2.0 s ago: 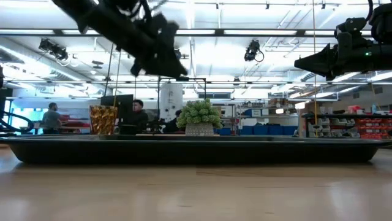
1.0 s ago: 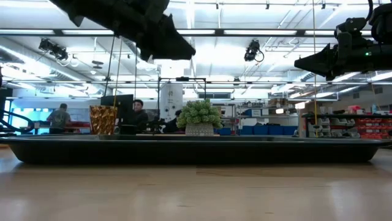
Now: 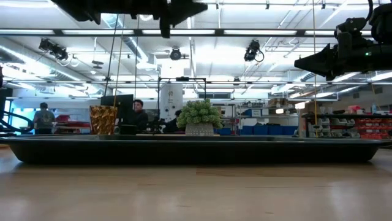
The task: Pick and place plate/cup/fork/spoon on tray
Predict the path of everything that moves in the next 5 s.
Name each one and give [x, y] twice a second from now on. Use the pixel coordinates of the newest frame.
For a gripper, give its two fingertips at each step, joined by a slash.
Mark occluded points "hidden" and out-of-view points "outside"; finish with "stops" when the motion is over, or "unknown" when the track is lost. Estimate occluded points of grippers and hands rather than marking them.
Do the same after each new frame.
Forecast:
robot's left gripper: [207, 5]/outside outside outside outside outside outside outside outside outside outside [177, 35]/[168, 24]
robot's right gripper: [294, 62]/[294, 64] [294, 62]/[294, 64] [294, 62]/[294, 64] [294, 62]/[294, 64] [294, 62]/[294, 64] [295, 60]/[295, 61] [297, 41]/[296, 46] [292, 49]/[292, 49] [275, 31]/[275, 31] [265, 44]/[265, 44] [305, 77]/[305, 78]

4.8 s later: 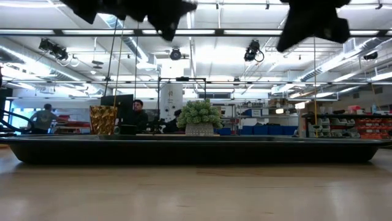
robot's left gripper: [195, 6]/outside [180, 30]/[172, 19] [185, 26]/[177, 16] [185, 26]/[177, 15] [191, 16]/[183, 4] [183, 29]/[175, 17] [167, 47]/[158, 37] [173, 40]/[165, 29] [176, 35]/[168, 24] stops
robot's right gripper: [279, 50]/[279, 50] [326, 114]/[328, 115] [338, 127]/[352, 131] outside outside outside outside outside outside outside outside

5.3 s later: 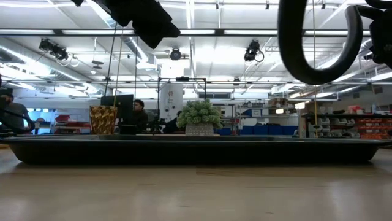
black plate: hidden [391, 112] [391, 80] [378, 67] [322, 58] [278, 47] [240, 39] [199, 83] [196, 118] [190, 131] [192, 134]
robot's left gripper: [177, 34]/[169, 22] [181, 28]/[173, 17] outside outside outside outside outside outside outside outside outside
robot's right gripper: outside outside outside outside [295, 50]/[296, 50] [271, 34]/[272, 34] [254, 25]/[254, 25] [233, 87]/[232, 86] [229, 121]/[228, 121] [218, 131]/[213, 127] [344, 123]/[325, 116]

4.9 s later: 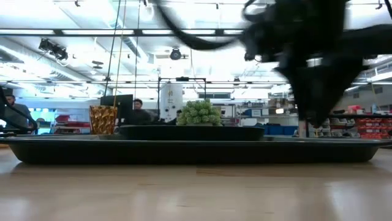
black plate: [192, 134] [192, 134] [196, 134] [210, 135] [203, 135] [197, 134] stops
dark rectangular tray: [195, 150] [195, 150] [200, 150] [216, 152] [208, 152] [202, 151] stops
robot's left gripper: outside outside outside outside outside outside outside outside outside outside [109, 57]/[113, 57]
robot's right gripper: [316, 126]/[300, 120] outside/[365, 122] outside/[378, 156] outside [389, 166]/[365, 156] outside/[285, 1] outside outside outside outside outside

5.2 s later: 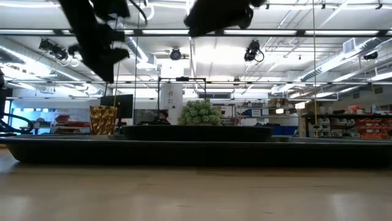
gold textured cup: [103, 122] [103, 122] [103, 122] [102, 121] [103, 110] [115, 81] [119, 88] [124, 96] [129, 105] [134, 115] [133, 115]
robot's left gripper: [108, 80]/[112, 81] [100, 96]/[104, 96] [112, 102]/[123, 103] [107, 118]/[119, 122] [110, 114]/[111, 115] [123, 74]/[124, 74] [129, 94]/[129, 94] [116, 97]/[115, 97] [118, 100]/[116, 99] [119, 111]/[116, 112] [118, 107]/[112, 108]
robot's right gripper: [188, 24]/[191, 33] [187, 59]/[188, 62] [194, 77]/[193, 78] [223, 93]/[217, 92] [252, 57]/[238, 63] [262, 52]/[255, 62] [255, 24]/[250, 43] [262, 14]/[256, 35] [276, 7]/[266, 34] outside/[278, 31] [286, 4]/[274, 32]

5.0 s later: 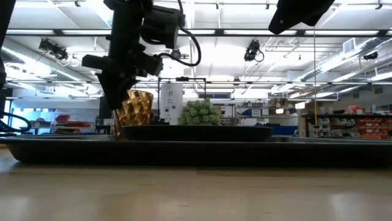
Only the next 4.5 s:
robot's left gripper: [118, 108]/[112, 109] [124, 101]/[120, 104] [127, 99]/[119, 105] [123, 81]/[115, 86] [79, 30]/[71, 21] [26, 12]/outside [54, 3]/outside [14, 13]/outside outside [23, 110]/[25, 109]
robot's right gripper: [287, 3]/[274, 32] outside/[278, 32] [285, 6]/[268, 32] [274, 10]/[261, 34] outside/[261, 24] outside/[258, 2] outside outside/[245, 9] outside/[240, 12] outside/[219, 24]

